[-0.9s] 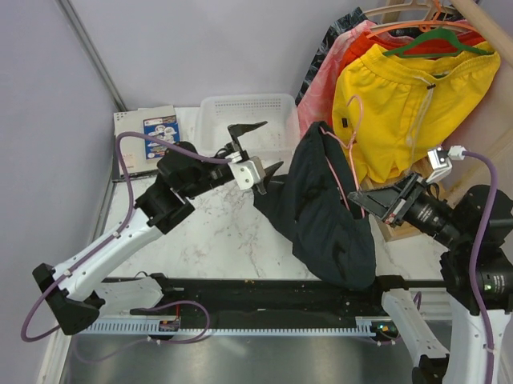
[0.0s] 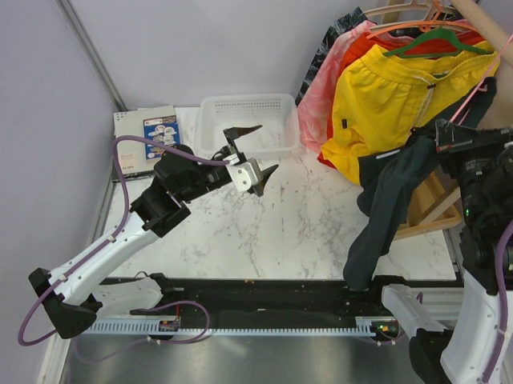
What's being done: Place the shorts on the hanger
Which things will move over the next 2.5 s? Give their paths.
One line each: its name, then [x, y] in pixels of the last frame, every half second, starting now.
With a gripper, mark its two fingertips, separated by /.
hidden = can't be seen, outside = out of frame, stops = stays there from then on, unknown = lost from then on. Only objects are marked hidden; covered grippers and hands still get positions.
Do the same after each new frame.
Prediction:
dark shorts: [405, 178] [412, 159] [406, 153] [401, 150] stops
pink wire hanger: [473, 98] [472, 80] [461, 75] [451, 73] stops
robot's left gripper: [264, 127]/[279, 164] [264, 128]/[279, 164] [262, 131]/[277, 166] [247, 138]/[267, 166] [196, 135]/[222, 148] [169, 194]/[197, 203]
robot's right gripper: [443, 121]/[443, 121] [451, 86]/[451, 86] [425, 95]/[425, 96] [425, 73]/[438, 102] [378, 111]/[409, 115] [337, 200]/[362, 187]

